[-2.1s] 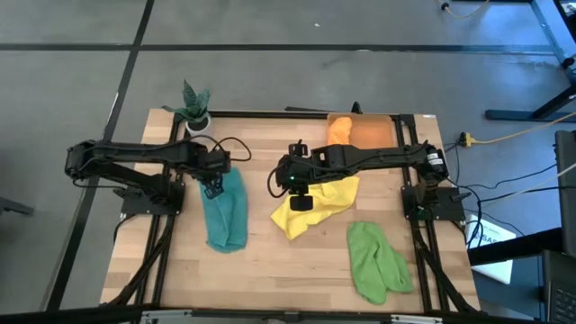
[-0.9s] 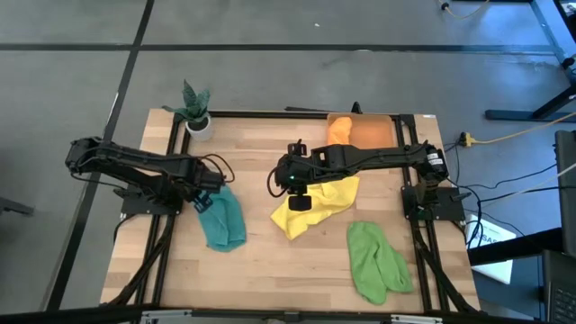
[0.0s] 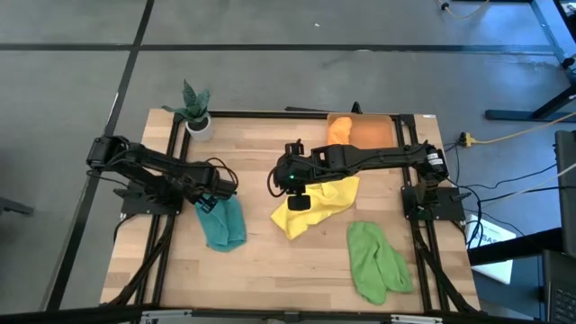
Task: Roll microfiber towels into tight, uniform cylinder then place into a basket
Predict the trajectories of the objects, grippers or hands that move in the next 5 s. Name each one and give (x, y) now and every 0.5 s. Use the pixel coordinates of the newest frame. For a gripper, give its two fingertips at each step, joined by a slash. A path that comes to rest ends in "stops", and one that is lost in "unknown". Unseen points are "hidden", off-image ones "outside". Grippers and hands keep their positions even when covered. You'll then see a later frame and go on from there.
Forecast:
robot's left gripper: (186, 195)/(186, 195) (188, 194)/(188, 194) (188, 194)/(188, 194) (189, 193)/(191, 195) (216, 217)/(217, 220) (217, 242)/(217, 245) (223, 251)/(222, 254) (228, 246)/(227, 250) (222, 244)/(222, 247) (226, 242)/(226, 246) (226, 241)/(226, 244)
robot's right gripper: (281, 185)/(280, 174) (279, 184)/(278, 174) (277, 184)/(277, 174) (277, 185)/(277, 174) (277, 188)/(277, 178) (277, 194)/(276, 184) stops

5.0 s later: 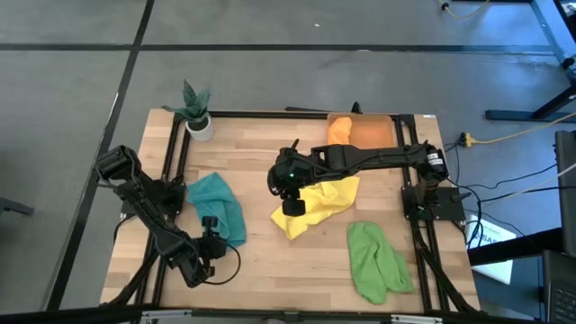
teal microfiber towel: (219, 212) (219, 212) (219, 212) (216, 213) (212, 219) stops
robot's left gripper: (226, 241)/(226, 244) (224, 242)/(224, 245) (224, 240)/(224, 242) (218, 242)/(218, 242) (209, 247)/(209, 247) (202, 250)/(202, 250) (201, 250)/(201, 250) stops
robot's right gripper: (273, 193)/(272, 183) (273, 193)/(272, 183) (273, 193)/(272, 183) (273, 193)/(272, 183) (273, 193)/(272, 183) (249, 210)/(246, 200) (229, 223)/(226, 214) (220, 201)/(218, 192) (222, 199)/(220, 191) (227, 200)/(225, 192) (233, 198)/(232, 190)

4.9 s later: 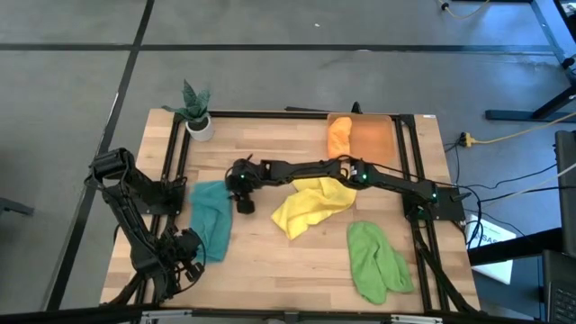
teal microfiber towel: (210, 221) (212, 219) (213, 217) (214, 217) (214, 217) (214, 218) (214, 216) (214, 212) (214, 209) (217, 208) (221, 206)
robot's left gripper: (197, 249)/(197, 249) (197, 249)/(197, 249) (192, 253)/(192, 253) (193, 254)/(193, 254) (193, 253)/(193, 253) (193, 254)/(193, 254) (193, 254)/(193, 254) (192, 242)/(192, 242) (184, 241)/(184, 241) (185, 241)/(185, 241) (183, 236)/(187, 239)
robot's right gripper: (231, 198)/(230, 190) (237, 196)/(236, 188) (238, 196)/(238, 188) (239, 197)/(239, 189) (231, 190)/(231, 181) (227, 196)/(226, 187) (236, 186)/(235, 177) (239, 185)/(239, 177) (246, 185)/(246, 177) stops

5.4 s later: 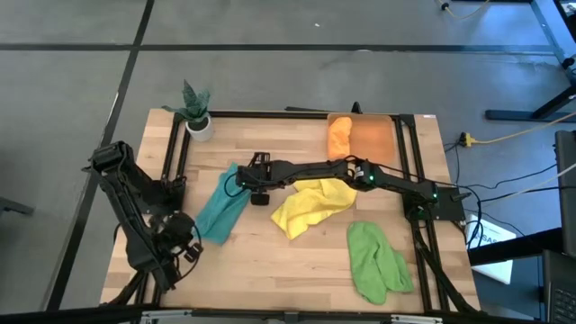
robot's right gripper: (254, 181)/(255, 173) (231, 193)/(231, 184) (220, 178)/(221, 169) (218, 179)/(218, 170) (220, 182)/(221, 173) (223, 182)/(224, 174) (224, 179)/(225, 176) (221, 177)/(221, 176) (222, 180)/(222, 174) (223, 179)/(224, 172) (224, 175)/(224, 174)

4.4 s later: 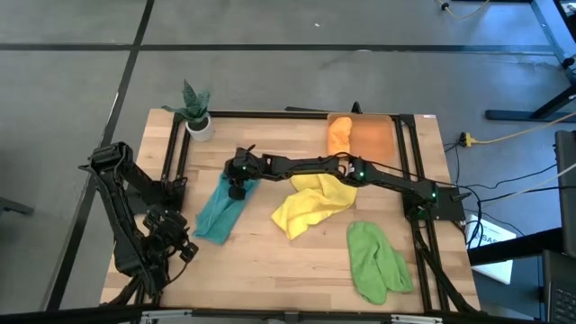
teal microfiber towel: (226, 204) (226, 203) (225, 202) (224, 197) (225, 195) (225, 193) (226, 192) (229, 187) (240, 192) (252, 198) (254, 199)
robot's left gripper: (185, 224)/(188, 227) (186, 226)/(189, 228) (186, 226)/(189, 229) (187, 229)/(190, 231) (187, 229)/(190, 232) (187, 230)/(190, 233) (187, 230)/(190, 233) (187, 230)/(190, 233) (187, 230)/(190, 233) (188, 230)/(191, 233) (199, 234)/(201, 237)
robot's right gripper: (223, 178)/(224, 171) (224, 176)/(224, 173) (222, 173)/(222, 173) (221, 164)/(221, 164) (230, 156)/(230, 155) (230, 156)/(233, 148) (225, 210)/(224, 203) (239, 212)/(238, 204) (257, 219)/(255, 212) (268, 225)/(266, 218) (267, 229)/(264, 221)

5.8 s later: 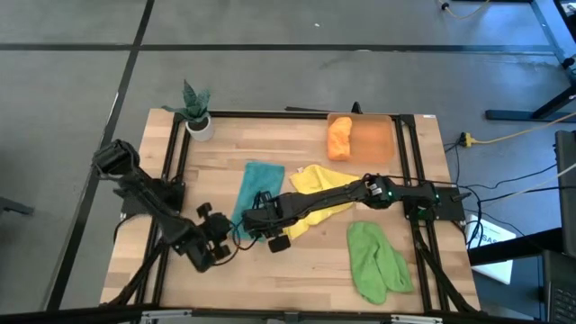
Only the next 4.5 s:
robot's left gripper: (231, 224)/(232, 228) (234, 223)/(235, 226) (233, 223)/(235, 227) (233, 224)/(235, 227) (236, 225)/(236, 229) (226, 240)/(226, 244) (230, 237)/(230, 243) (235, 236)/(235, 242) (234, 232)/(234, 238) (235, 227)/(236, 232)
robot's right gripper: (266, 230)/(263, 222) (268, 237)/(265, 230) (266, 241)/(262, 234) stops

